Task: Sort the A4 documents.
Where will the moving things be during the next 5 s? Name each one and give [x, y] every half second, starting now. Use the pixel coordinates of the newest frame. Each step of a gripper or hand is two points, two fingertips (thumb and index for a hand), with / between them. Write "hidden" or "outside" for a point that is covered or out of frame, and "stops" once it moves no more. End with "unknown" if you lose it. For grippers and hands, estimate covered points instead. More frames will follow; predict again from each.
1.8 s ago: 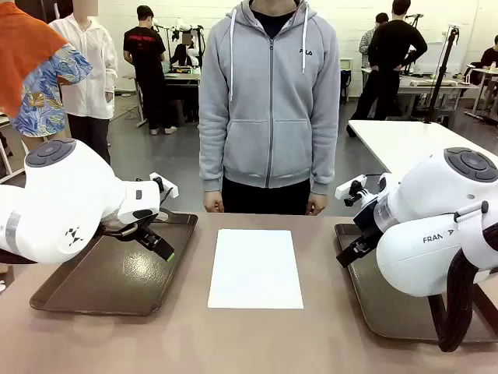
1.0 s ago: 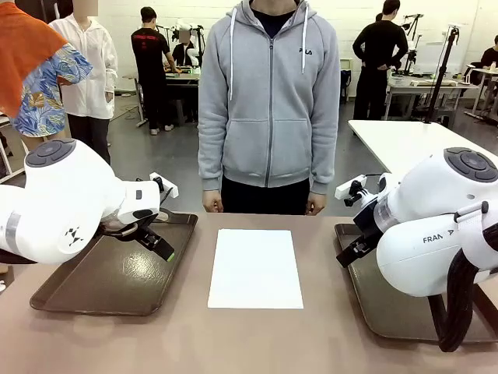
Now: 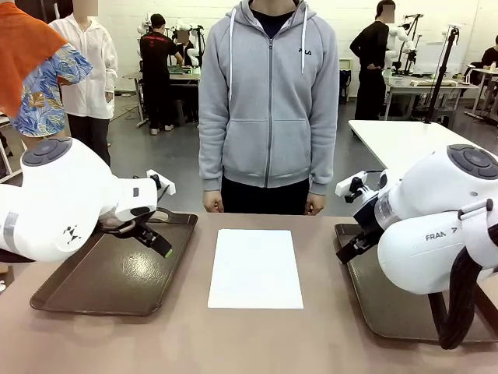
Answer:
hand on the left: [222, 212]/[216, 213] [221, 212]/[215, 213] [219, 211]/[214, 213] [219, 211]/[214, 213] [219, 212]/[214, 213] [219, 212]/[214, 213] [219, 212]/[214, 213] [219, 212]/[214, 213] [219, 212]/[214, 213] [219, 212]/[214, 213] [220, 202]/[216, 205]
hand on the right: [306, 213]/[312, 214] [305, 213]/[311, 214] [304, 213]/[310, 214] [304, 213]/[310, 214] [305, 213]/[311, 214] [305, 213]/[311, 214] [305, 213]/[311, 214] [305, 213]/[311, 214] [305, 213]/[311, 214] [305, 213]/[311, 214] [302, 203]/[308, 206]
robot's left gripper: [167, 252]/[142, 235] [137, 229]/[112, 215] [94, 204]/[74, 194] [69, 199]/[53, 192] [74, 203]/[61, 196] [78, 207]/[68, 199] stops
robot's right gripper: [368, 239]/[341, 256] [380, 209]/[351, 223] [431, 176]/[403, 185] [454, 170]/[432, 177] [455, 183]/[436, 190] [455, 185]/[436, 192] [460, 185]/[440, 192] [471, 185]/[451, 192] [480, 184]/[459, 190] stops

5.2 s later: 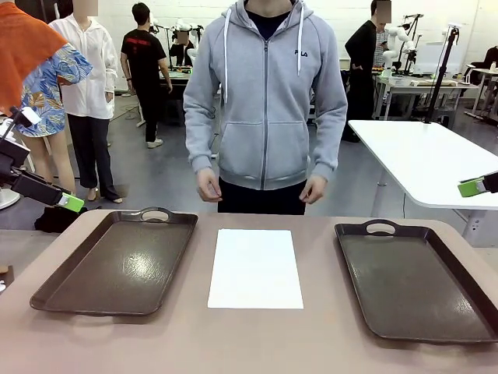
white A4 sheet: [255, 268] [255, 268] [250, 266] [251, 265] [254, 224] [257, 183] [263, 162] [268, 165] [264, 163] [265, 155] [264, 148]
hand on the left: [220, 195]/[217, 199] [237, 232]/[213, 240] [230, 234]/[211, 239] [224, 231]/[214, 231] [229, 197]/[218, 203] [234, 164]/[221, 175] [235, 151]/[223, 159] [236, 156]/[223, 160] [232, 155]/[220, 158] [230, 153]/[227, 156] [228, 152]/[234, 154]
hand on the right: [300, 197]/[306, 201] [289, 222]/[297, 235] [289, 221]/[296, 234] [290, 219]/[296, 231] [293, 196]/[298, 206] [296, 174]/[300, 181] [299, 163]/[304, 168] [301, 165]/[309, 170] [298, 162]/[306, 167] [295, 155]/[303, 160] [305, 146]/[313, 152]

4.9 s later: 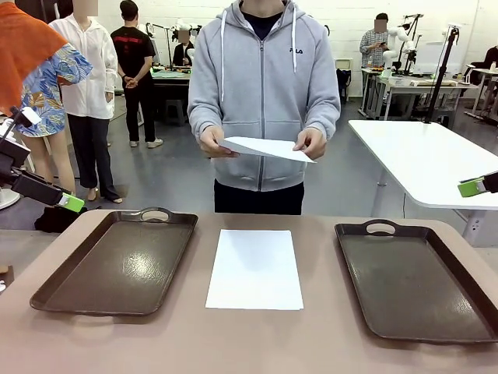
white A4 sheet: [266, 149] [257, 146] [254, 146] [259, 147] [262, 148] [260, 153] [258, 159] [256, 163] [255, 164] stops
hand on the left: [230, 152]/[236, 154] [219, 150]/[227, 153] [217, 151]/[226, 154] [222, 152]/[231, 154] [225, 153]/[233, 155] [223, 156]/[224, 159] [221, 160]/[215, 163] [218, 163]/[208, 166] [217, 165]/[207, 168] stops
hand on the right: [294, 150]/[302, 154] [350, 133]/[360, 141] [395, 206]/[418, 222] [397, 210]/[419, 228] [397, 213]/[419, 232] [394, 213]/[416, 231] [391, 212]/[412, 230] stops
robot's right gripper: [483, 183]/[462, 189] [483, 183]/[462, 189] [483, 183]/[462, 189] [483, 183]/[462, 189] [483, 183]/[462, 189] [483, 183]/[462, 189] [483, 183]/[462, 189] [483, 183]/[462, 189] [440, 174]/[426, 165] [377, 164]/[363, 144] [339, 169]/[331, 144]

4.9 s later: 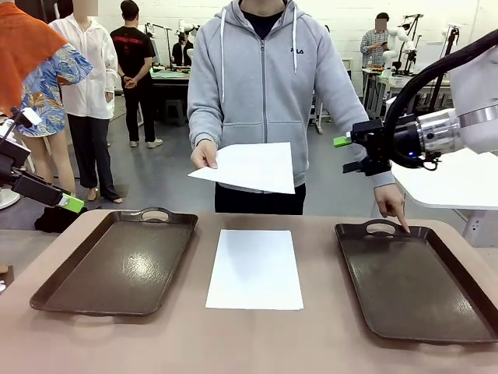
white A4 sheet: [252, 167] [255, 165] [257, 162] [256, 163] [255, 163] [254, 164] [253, 163] [250, 164] [249, 170] [251, 178] [250, 175]
hand on the left: [216, 168]/[205, 171] [218, 167]/[207, 169] [220, 164]/[209, 167] [219, 164]/[208, 167] [218, 164]/[207, 167] [217, 164]/[207, 167] [216, 163]/[206, 166] [216, 161]/[205, 165] [214, 164]/[208, 171] [214, 164]/[215, 175] [211, 174]/[210, 182]
robot's right gripper: [344, 168]/[335, 144] [319, 180]/[314, 151] [303, 185]/[299, 156] [291, 178]/[288, 147] [283, 173]/[282, 141] [277, 173]/[277, 146] [272, 167]/[272, 154] [273, 161]/[273, 160] stops

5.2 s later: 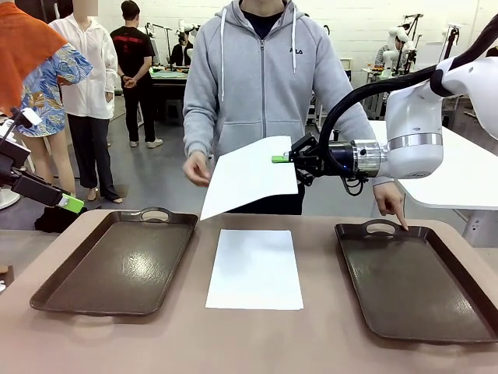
white A4 sheet: [250, 174] [274, 171] [307, 181] [361, 209] [391, 242] [401, 244] [403, 247] [406, 250] [410, 259] [413, 267] [410, 272]
hand on the left: [210, 178]/[209, 185] [208, 196]/[203, 200] [210, 210]/[205, 212] [216, 207]/[210, 211] [210, 209]/[204, 212] stops
hand on the right: [386, 212]/[407, 230] [386, 210]/[408, 227] [381, 210]/[400, 227] [383, 209]/[404, 226] [382, 205]/[403, 221] [380, 204]/[401, 219] stops
robot's right gripper: [273, 160]/[273, 160] [277, 158]/[277, 158] [318, 162]/[318, 162] [358, 180]/[358, 179] [405, 216]/[405, 215] [404, 218]/[404, 218] [404, 221]/[404, 221] [411, 226]/[411, 226] [412, 232]/[412, 232] [424, 242]/[423, 242] [419, 254]/[419, 254]

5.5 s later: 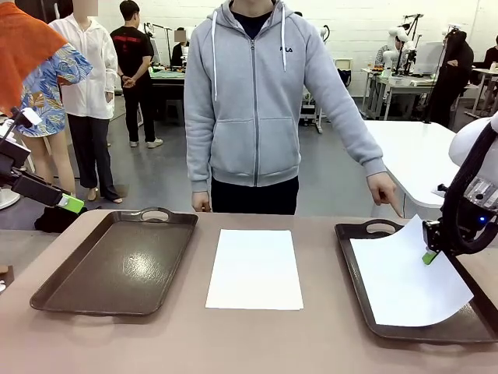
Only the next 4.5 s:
hand on the right: [381, 203]/[402, 217] [381, 203]/[402, 217] [381, 203]/[402, 217] [381, 203]/[403, 217] [381, 200]/[399, 213] [341, 196]/[351, 201] [308, 197]/[313, 199] [300, 203]/[305, 206] stops
robot's right gripper: [427, 262]/[427, 262] [426, 261]/[425, 261] [428, 263]/[428, 262] [430, 259]/[423, 258] [438, 260]/[416, 255] [448, 261]/[414, 253] [451, 262]/[416, 254] [451, 257]/[415, 249] stops

